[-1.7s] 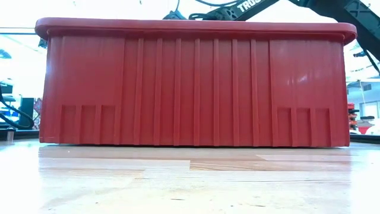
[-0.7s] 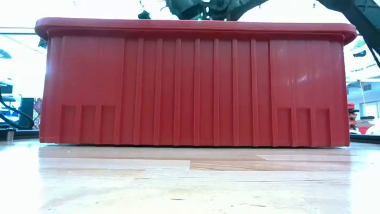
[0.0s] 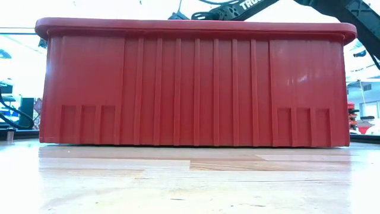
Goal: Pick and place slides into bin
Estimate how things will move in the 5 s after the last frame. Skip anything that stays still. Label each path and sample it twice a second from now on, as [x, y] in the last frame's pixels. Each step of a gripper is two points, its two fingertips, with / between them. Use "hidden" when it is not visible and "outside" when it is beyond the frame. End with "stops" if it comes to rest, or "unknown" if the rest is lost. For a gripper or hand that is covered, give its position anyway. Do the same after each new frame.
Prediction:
right gripper: [182, 89]/[188, 89] [202, 79]/[207, 79] [221, 69]/[227, 69] [213, 78]/[219, 78] [214, 83]/[219, 83] [219, 86]/[224, 86] [220, 99]/[225, 99] [222, 105]/[228, 105] [226, 109]/[231, 109] [228, 113]/[234, 113] [231, 117]/[236, 117]

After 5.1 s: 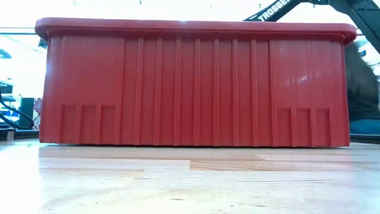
right gripper: [231, 118]/[236, 118] [238, 113]/[243, 113] [245, 108]/[250, 108] [250, 102]/[255, 102] [250, 94]/[255, 94] [248, 92]/[254, 92] [245, 99]/[252, 99] [242, 107]/[251, 107] [239, 63]/[248, 63] outside outside

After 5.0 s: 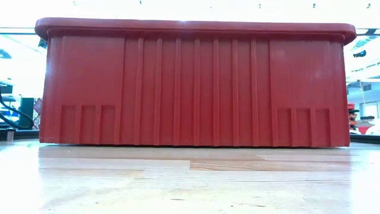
left gripper: outside outside outside outside [61, 11]/[66, 10] [60, 6]/[64, 5] [63, 20]/[67, 18] [67, 38]/[71, 36] [69, 50]/[74, 49] [70, 56]/[75, 55] [77, 60]/[81, 59]
right gripper: outside outside outside outside outside [334, 18]/[330, 14] [324, 26]/[321, 23] [312, 43]/[308, 40] [305, 53]/[302, 51] stops

